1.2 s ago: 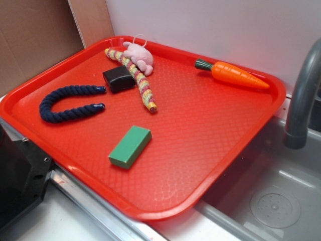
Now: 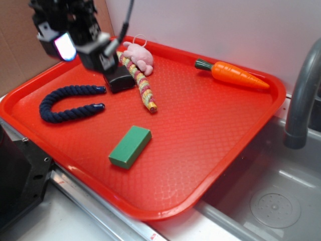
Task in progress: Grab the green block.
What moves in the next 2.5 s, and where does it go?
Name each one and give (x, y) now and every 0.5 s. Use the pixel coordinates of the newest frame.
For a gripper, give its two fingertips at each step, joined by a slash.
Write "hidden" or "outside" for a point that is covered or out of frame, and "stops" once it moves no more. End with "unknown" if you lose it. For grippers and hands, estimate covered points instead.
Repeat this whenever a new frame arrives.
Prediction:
green block: (130, 147) (130, 147) (130, 147) (130, 147) (131, 147) (91, 90)
robot's right gripper: (78, 66)/(108, 76) (103, 118)/(134, 130) (113, 142)/(143, 156) (124, 149)/(145, 159) (127, 148)/(147, 158) (96, 96)/(115, 107)

